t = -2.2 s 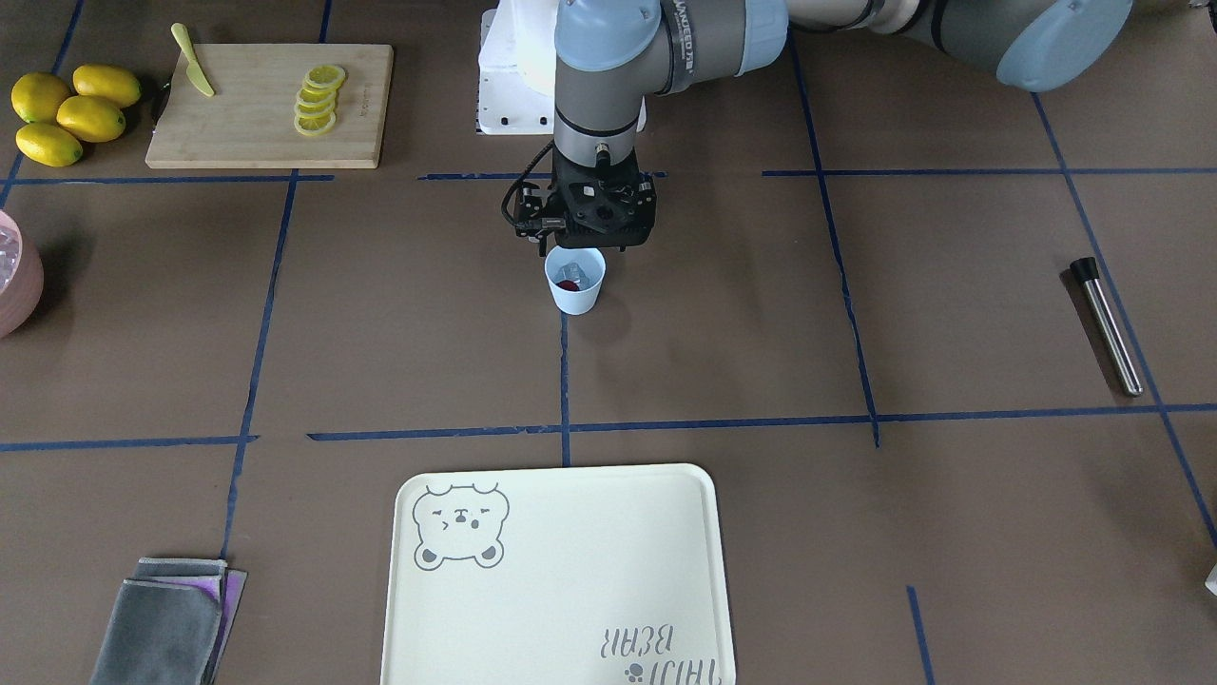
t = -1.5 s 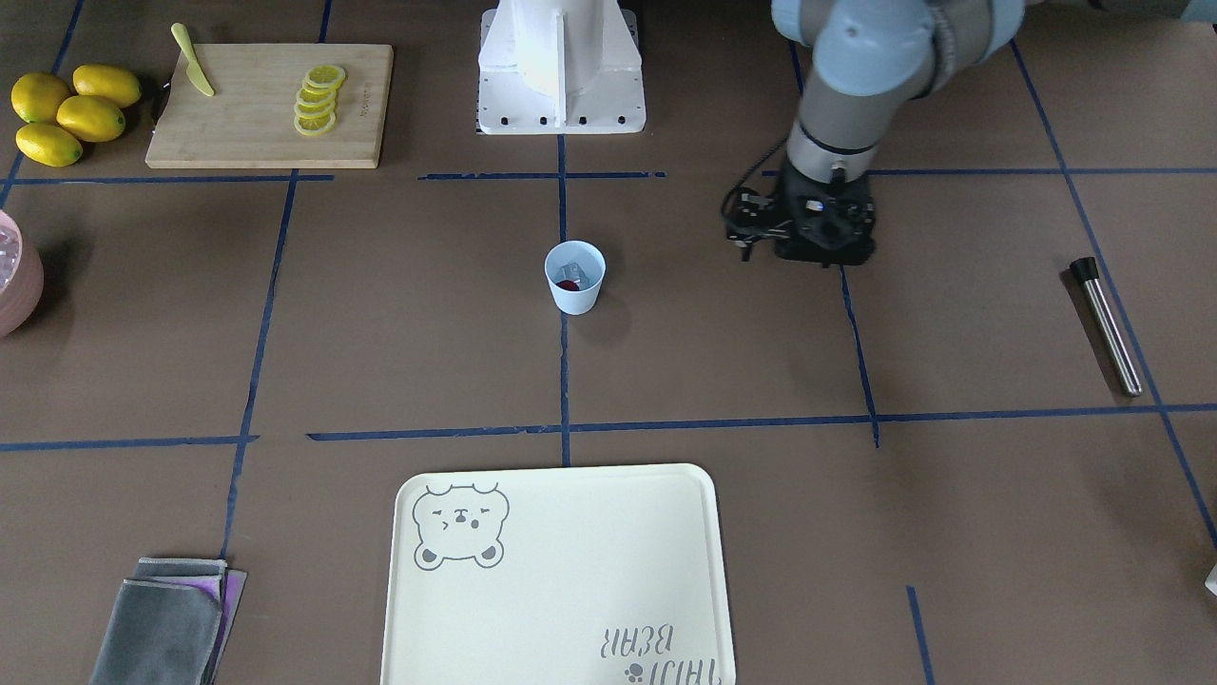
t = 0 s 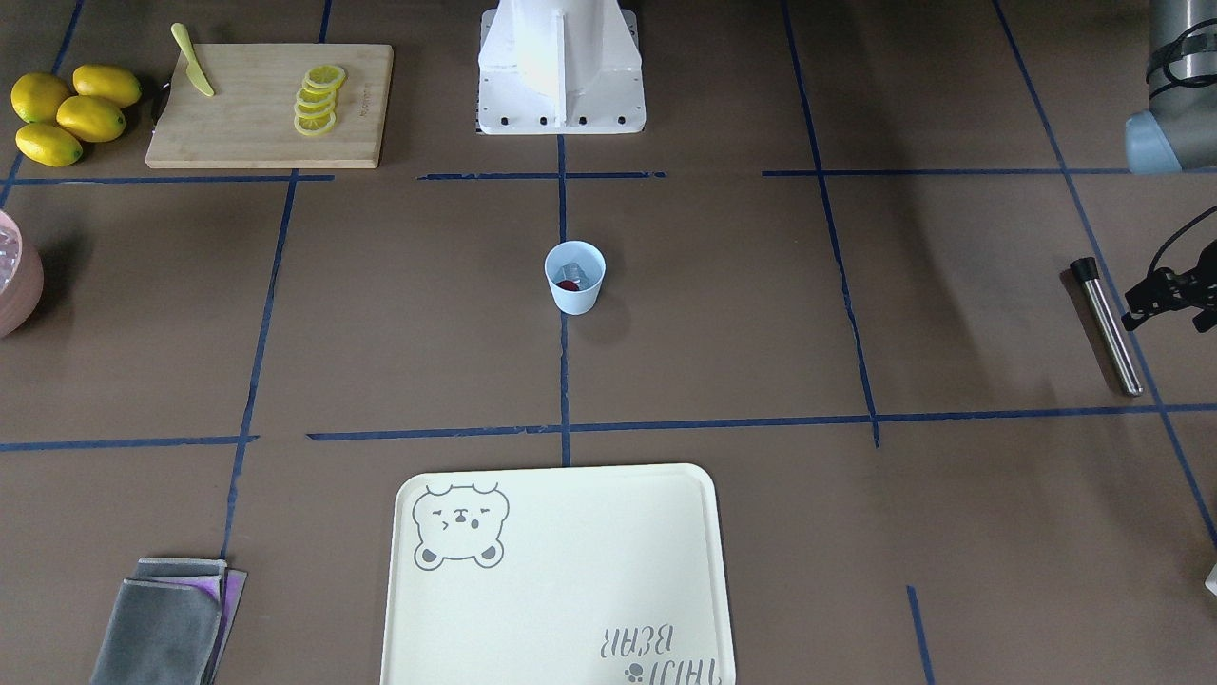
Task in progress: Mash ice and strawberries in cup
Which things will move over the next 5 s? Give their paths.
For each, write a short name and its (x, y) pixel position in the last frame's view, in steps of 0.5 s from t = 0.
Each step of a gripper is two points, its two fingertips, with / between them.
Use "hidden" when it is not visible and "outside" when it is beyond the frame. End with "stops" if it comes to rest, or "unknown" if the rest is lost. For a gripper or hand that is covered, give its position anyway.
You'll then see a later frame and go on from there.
steel muddler with black tip: (1107, 325) (1107, 325) (1107, 325) (1107, 325) (1099, 327) (1088, 330) (1071, 335) (1023, 349) (899, 305) (767, 257) (650, 214)
robot's left gripper: (1196, 327)/(1129, 324) (1188, 356)/(1123, 357) (1174, 365)/(1110, 365) (1152, 364)/(1094, 363) (1137, 365)/(1099, 365) (1117, 369)/(1099, 368) (1081, 383)/(1060, 373) (1034, 389)/(1011, 371) (941, 334)/(921, 312) (756, 249)/(744, 225) (638, 198)/(626, 175)

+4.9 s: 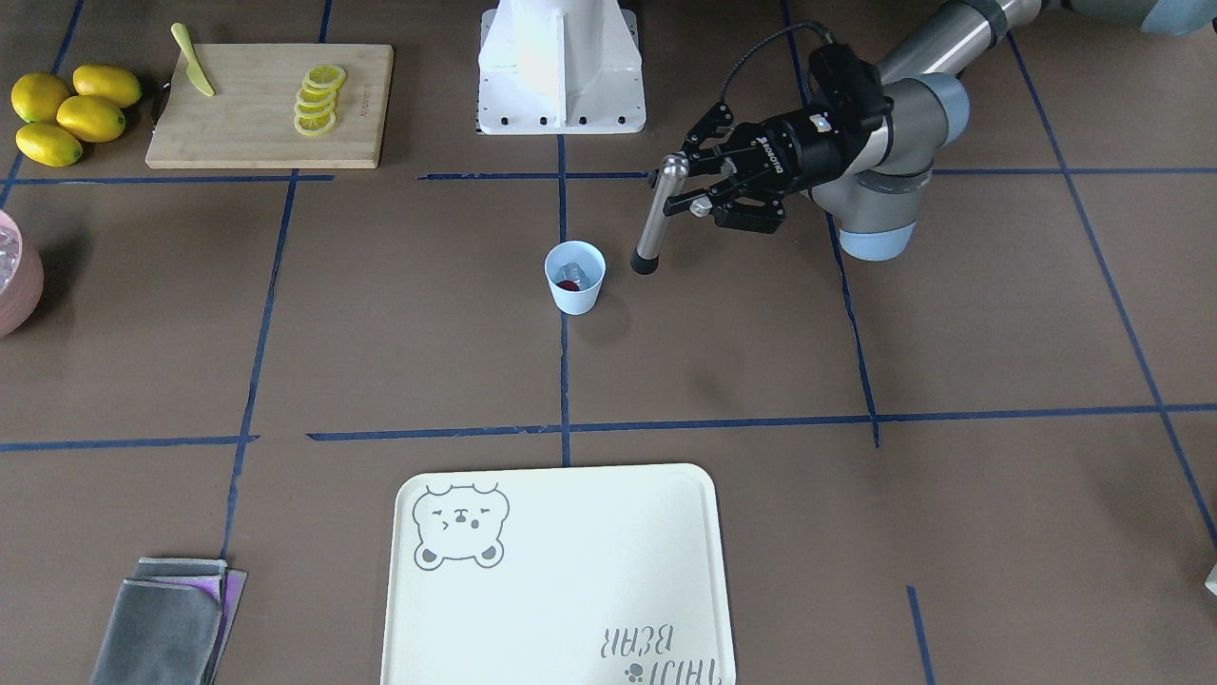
steel muddler with black tip: (658, 215) (626, 211) (594, 207) (569, 205) (549, 205) (551, 219) (558, 236) (558, 240) (541, 218) (593, 238) (684, 283)
robot's left gripper: (658, 206)/(646, 183) (599, 186)/(588, 165) (574, 188)/(564, 170) (552, 201)/(542, 183) (527, 195)/(516, 177) (539, 217)/(528, 199) (547, 239)/(536, 221) (547, 245)/(536, 227) (525, 223)/(514, 205) (508, 208)/(494, 191) (595, 298)/(578, 284)

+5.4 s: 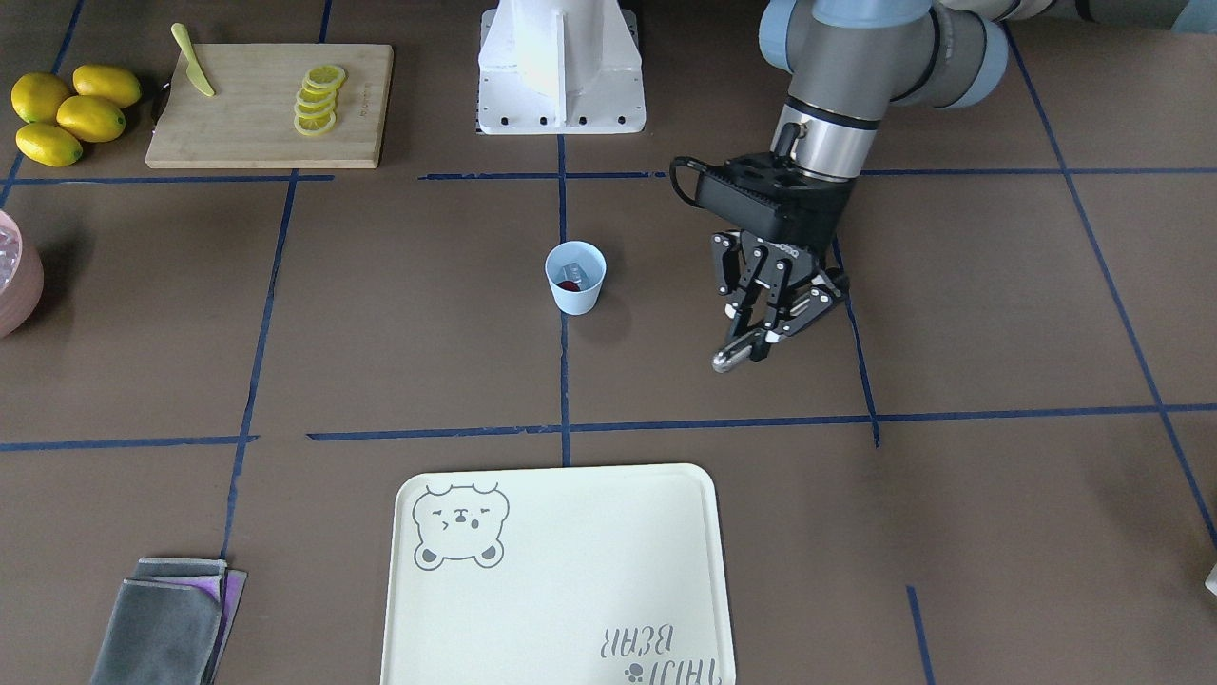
steel muddler with black tip: (763, 322) (979, 323) (1051, 294) (1095, 272) (1101, 289) (1107, 305) (1104, 311) (1097, 312) stops
robot's left gripper: (749, 359)/(728, 345) (971, 365)/(943, 356) (1099, 339)/(1071, 339) (1118, 318)/(1094, 319) (1129, 343)/(1107, 343) (1132, 350)/(1111, 351) (1118, 353)/(1098, 353) (1118, 349)/(1077, 348) (1162, 329)/(1100, 318) outside outside

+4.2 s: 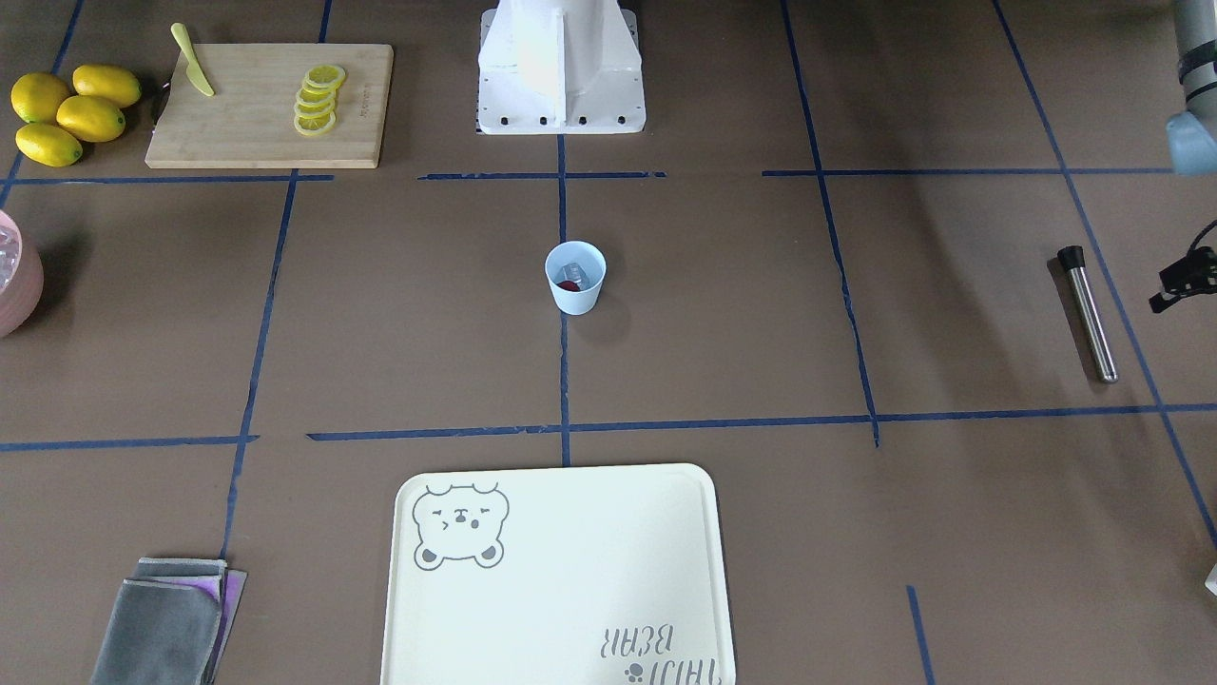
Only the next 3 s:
robot's left gripper: (1213, 321)/(1149, 309) outside outside outside stops

